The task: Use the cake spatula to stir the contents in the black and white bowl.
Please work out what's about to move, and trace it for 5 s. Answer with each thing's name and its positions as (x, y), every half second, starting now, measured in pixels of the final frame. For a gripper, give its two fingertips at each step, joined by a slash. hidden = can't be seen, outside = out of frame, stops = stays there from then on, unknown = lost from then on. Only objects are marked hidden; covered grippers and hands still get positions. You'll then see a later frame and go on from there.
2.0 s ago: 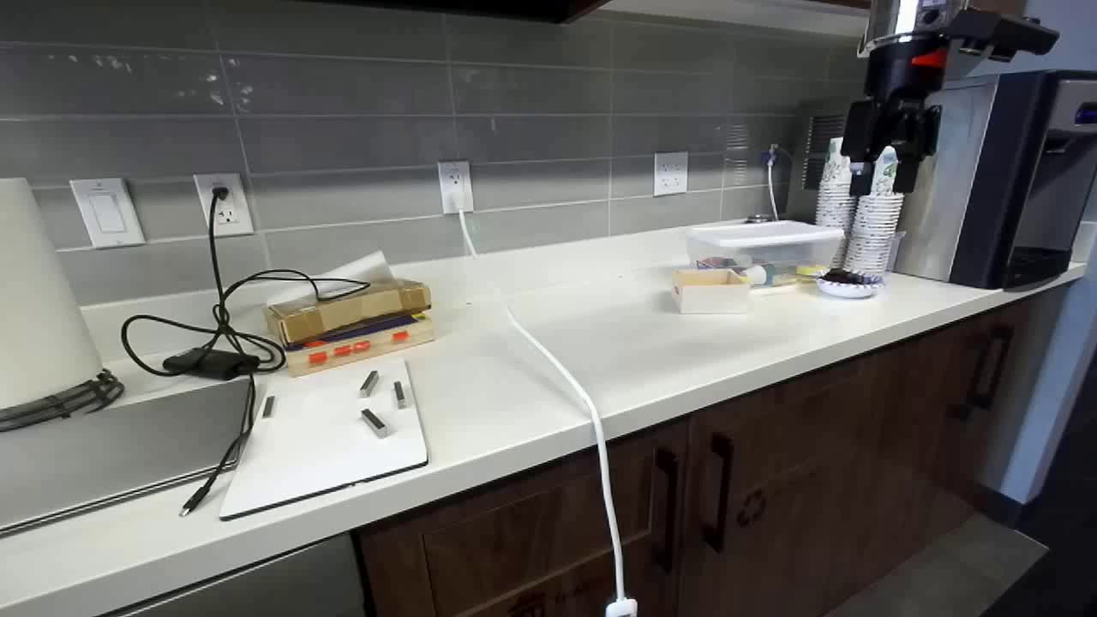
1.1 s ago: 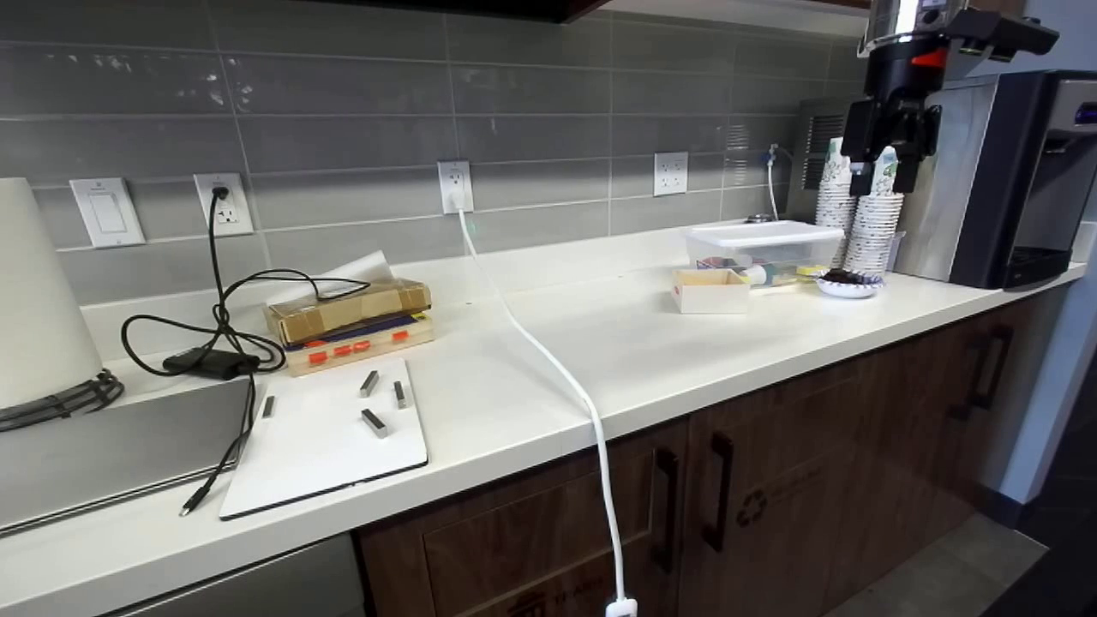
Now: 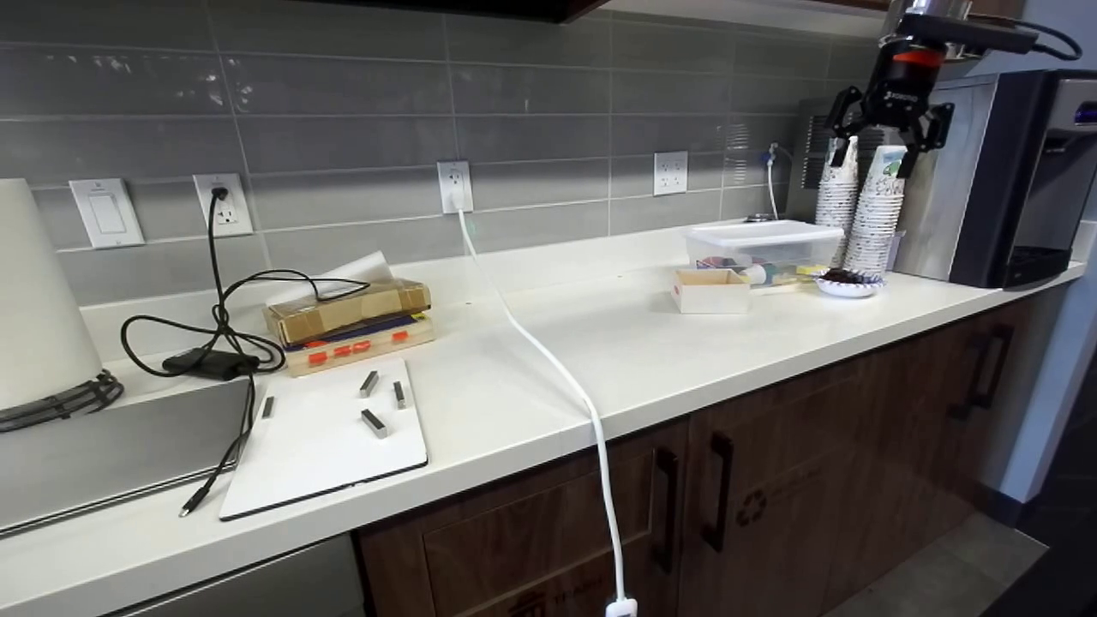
gripper: (901, 180)/(840, 169) (869, 186)/(815, 171) (826, 215)/(785, 199) (815, 243)/(786, 227) (813, 263)/(790, 249) (808, 268)/(789, 254) (796, 274)/(778, 261) (792, 273)/(774, 260) (787, 269)/(773, 251) (777, 274)/(763, 257) (784, 287)/(769, 269)

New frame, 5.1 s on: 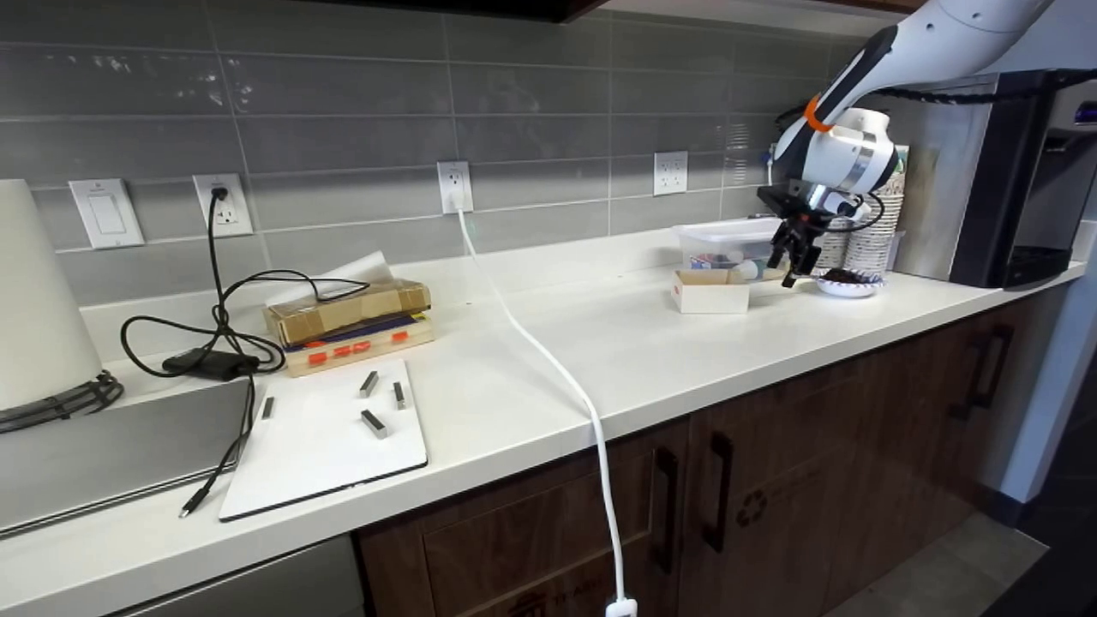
metal cake spatula: (828, 276) (828, 276) (828, 276) (828, 276) (830, 276) (844, 277) (848, 268) (848, 255) (857, 251) (855, 257) (843, 266)
black and white patterned bowl: (847, 284) (847, 284) (847, 284) (847, 284) (849, 285) (868, 292) stops
gripper: (786, 287)/(771, 268) (799, 286)/(784, 267) (796, 286)/(781, 267) (797, 288)/(783, 271) (792, 287)/(786, 280) (790, 283)/(789, 282) (792, 266)/(792, 265) (788, 243)/(788, 242) (813, 227)/(812, 226) (816, 230)/(816, 229) (807, 239)/(807, 237)

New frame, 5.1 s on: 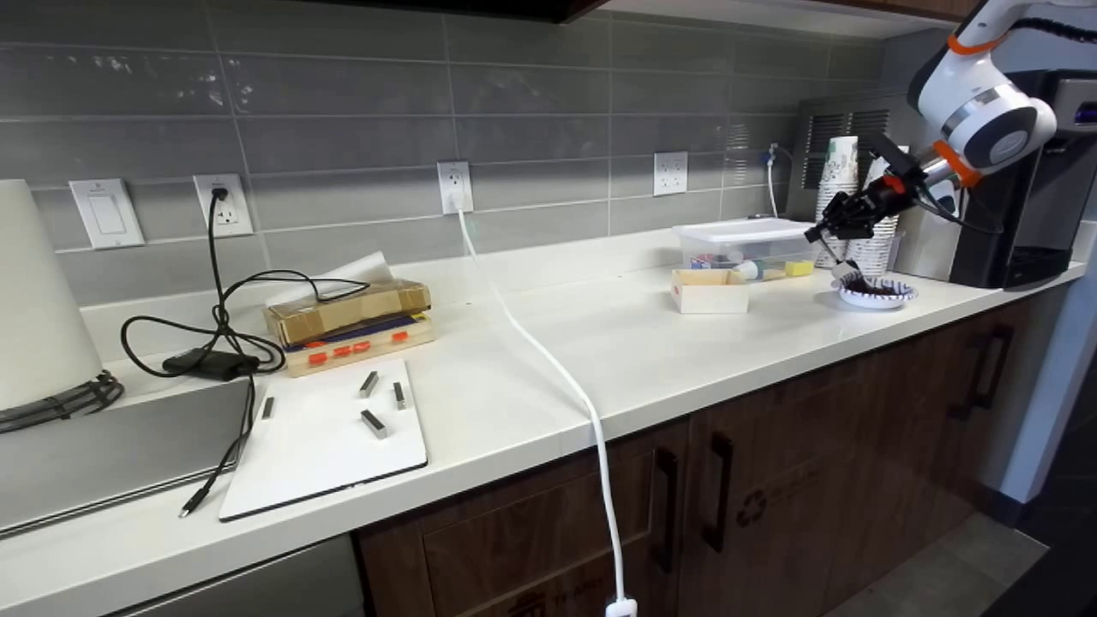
metal cake spatula: (842, 267) (847, 268) (859, 264) (844, 262) (826, 260) (796, 255) (784, 255) (791, 255) (794, 253) (782, 252) (779, 252)
black and white patterned bowl: (876, 295) (880, 295) (888, 295) (879, 293) (866, 291) (832, 285) (802, 281) stops
gripper: (807, 241)/(806, 240) (814, 241)/(813, 240) (822, 236)/(821, 235) (811, 239)/(811, 238) (793, 230)/(792, 228) (764, 224)/(763, 223) (762, 226)/(761, 226) (781, 226)/(781, 225) (770, 225)/(770, 223) (759, 223)/(759, 222) (757, 218)/(757, 217)

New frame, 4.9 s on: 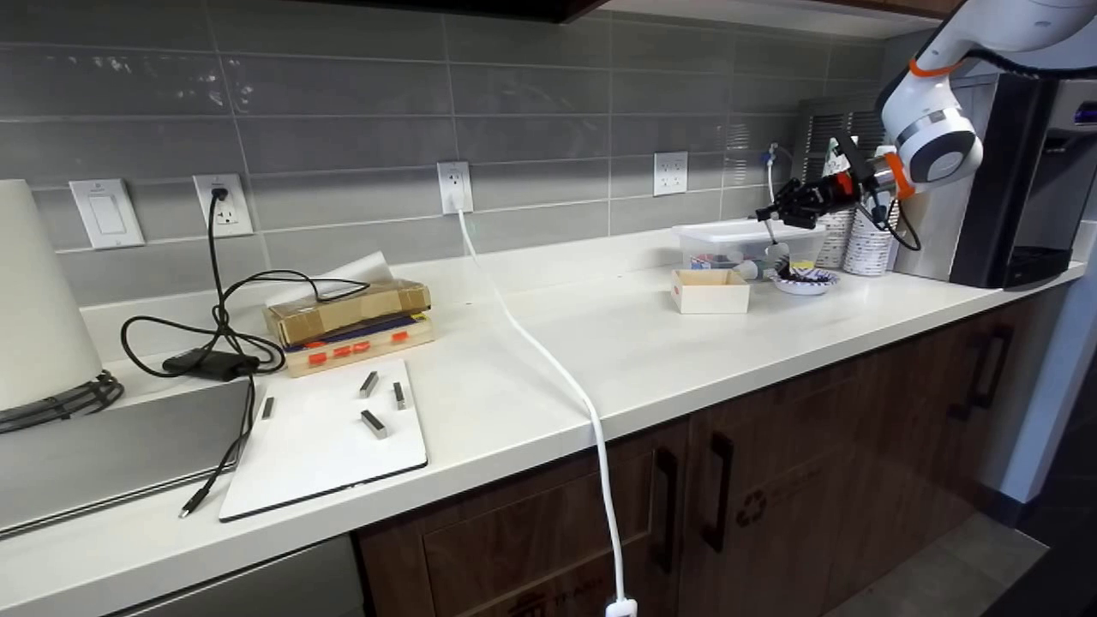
metal cake spatula: (778, 252) (788, 254) (797, 256) (801, 257) (792, 257) (782, 255) (774, 255) (779, 254) (790, 254) (805, 255) (815, 254)
black and white patterned bowl: (802, 281) (804, 280) (806, 280) (808, 279) (809, 279) (807, 280) (802, 282) (807, 283) (817, 286) (828, 288) (834, 285)
gripper: (757, 219)/(756, 218) (768, 221)/(768, 220) (781, 224)/(780, 223) (778, 230)/(778, 229) (768, 231)/(768, 230) (760, 230)/(759, 228) (753, 225)/(752, 224) (764, 216)/(763, 215) (777, 211)/(777, 211) (789, 211)/(789, 211) (801, 214)/(800, 214)

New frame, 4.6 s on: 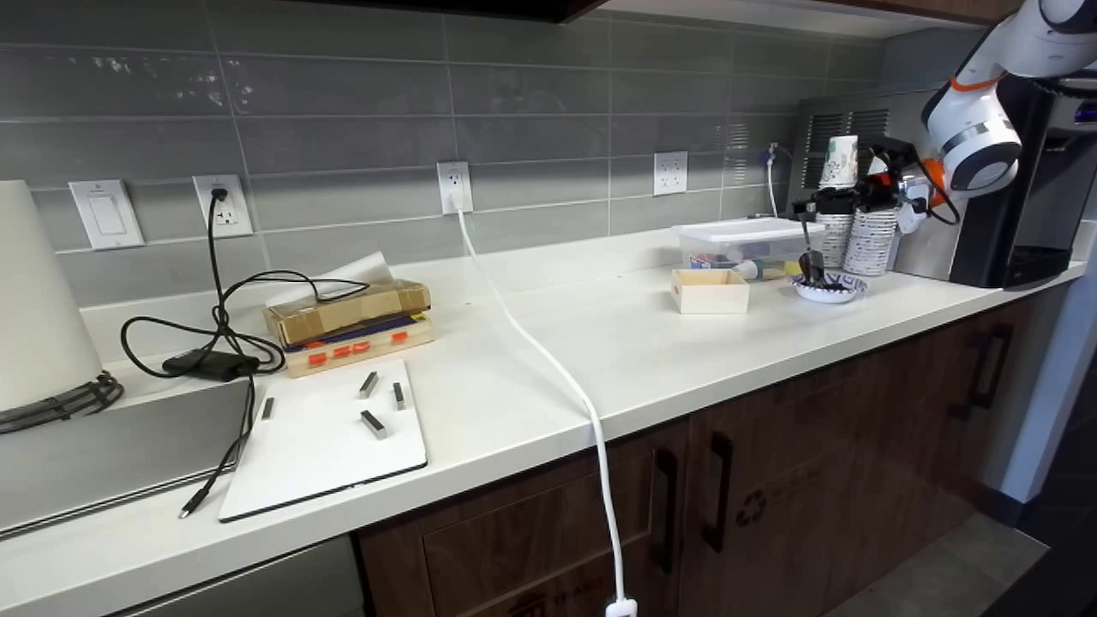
metal cake spatula: (809, 255) (817, 254) (824, 252) (822, 254) (818, 255) (813, 252) (811, 252) (820, 253) (831, 252) (820, 252) (814, 249)

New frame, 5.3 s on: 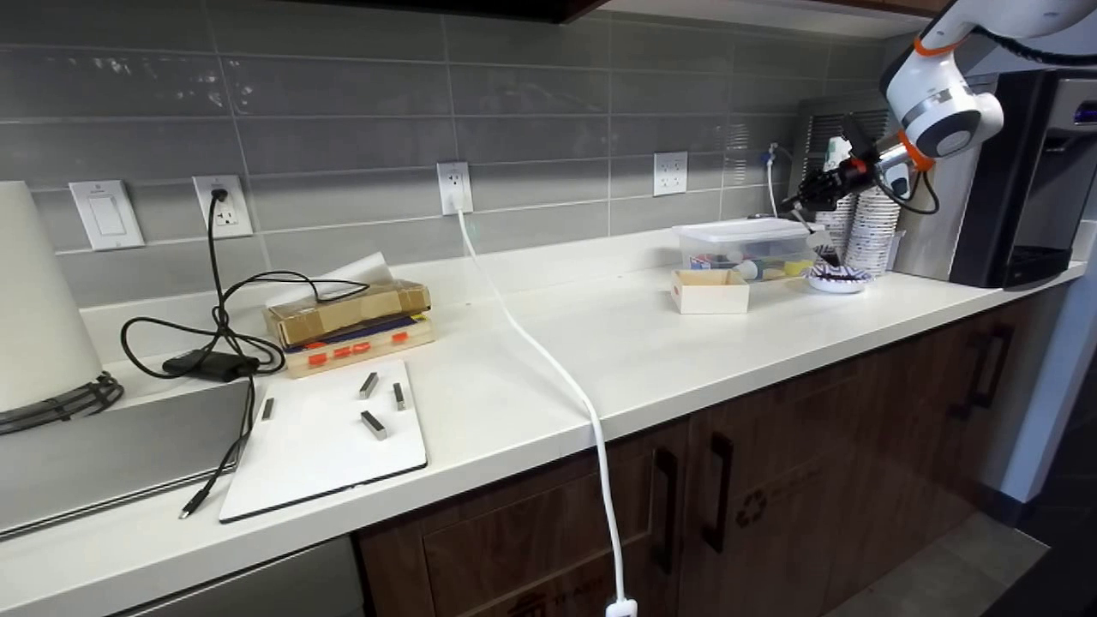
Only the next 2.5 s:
metal cake spatula: (818, 243) (814, 255) (819, 264) (823, 269) (825, 270) (819, 278)
gripper: (782, 211)/(782, 210) (773, 234)/(772, 233) (772, 259)/(772, 258) (777, 271)/(776, 270) (782, 273)/(777, 268) (794, 275)/(778, 258)

